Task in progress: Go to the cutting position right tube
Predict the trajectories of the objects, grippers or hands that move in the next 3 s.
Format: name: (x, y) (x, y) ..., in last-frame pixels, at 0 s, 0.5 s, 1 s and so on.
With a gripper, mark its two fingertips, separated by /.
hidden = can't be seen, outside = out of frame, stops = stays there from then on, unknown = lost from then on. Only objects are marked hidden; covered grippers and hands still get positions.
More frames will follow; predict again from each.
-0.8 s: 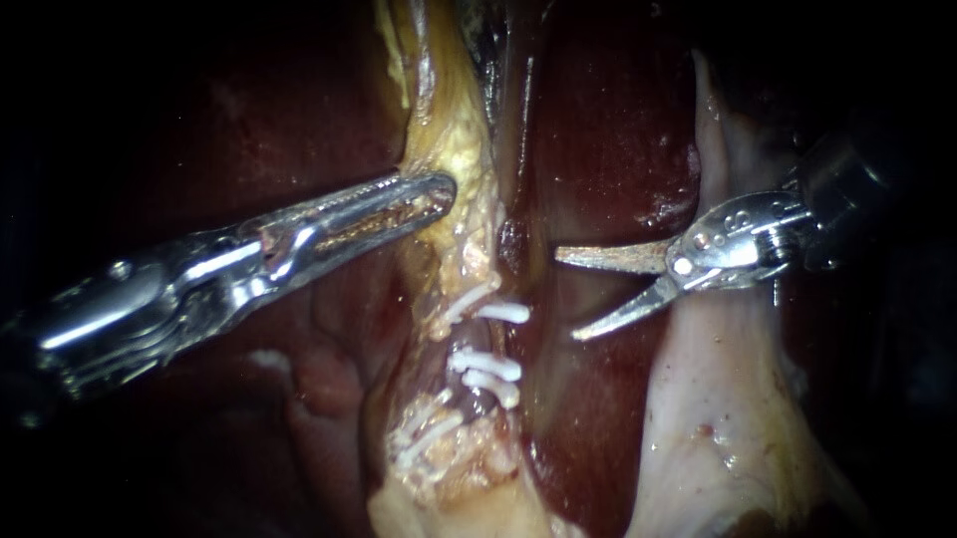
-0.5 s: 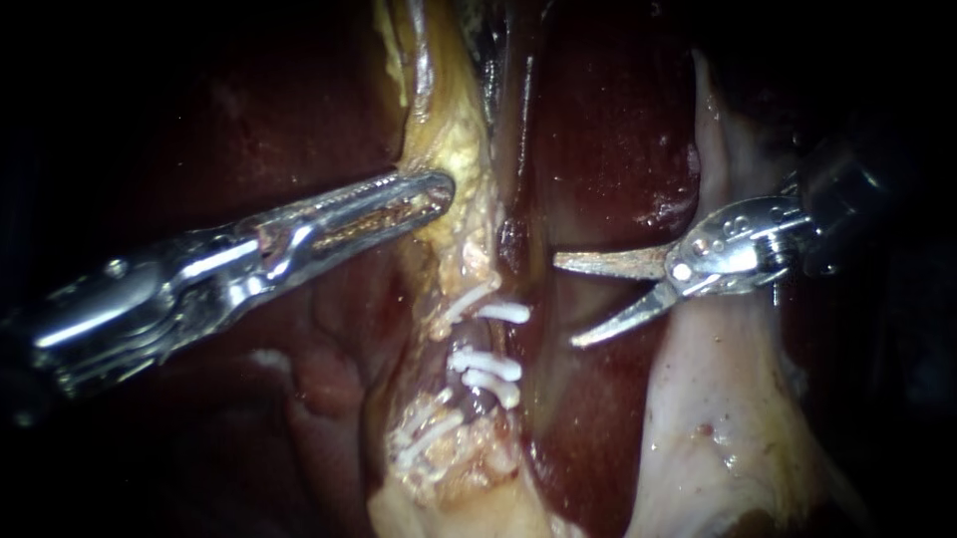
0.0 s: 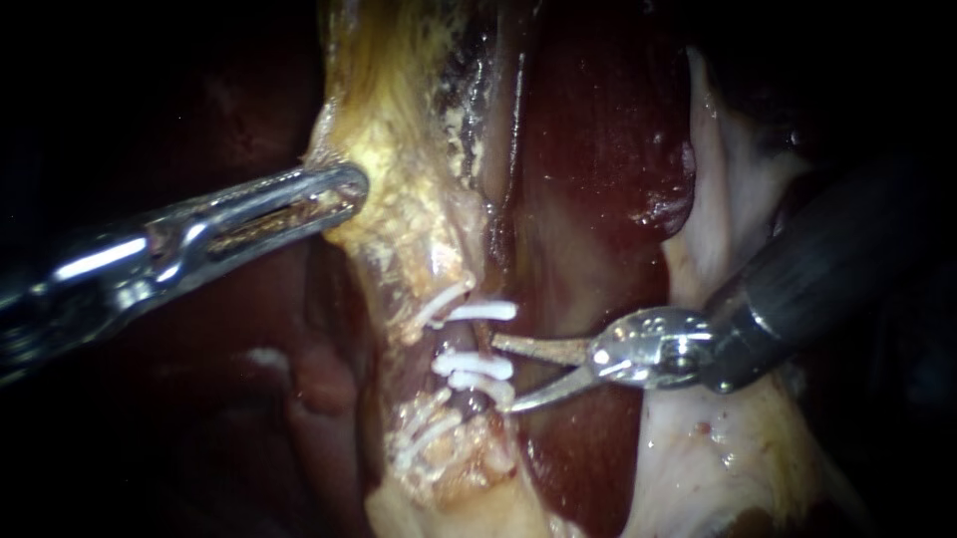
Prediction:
yellowish gallbladder: (408, 138) (399, 138) (389, 134) stops
left gripper: (365, 178)/(362, 196) (350, 182)/(348, 200) (326, 175)/(325, 193) (316, 170)/(314, 188) stops
right gripper: (490, 341)/(502, 409) (468, 344)/(471, 408) (474, 336)/(477, 398) (480, 326)/(489, 386) (452, 326)/(435, 378) (434, 328)/(413, 377) (423, 329)/(399, 377)

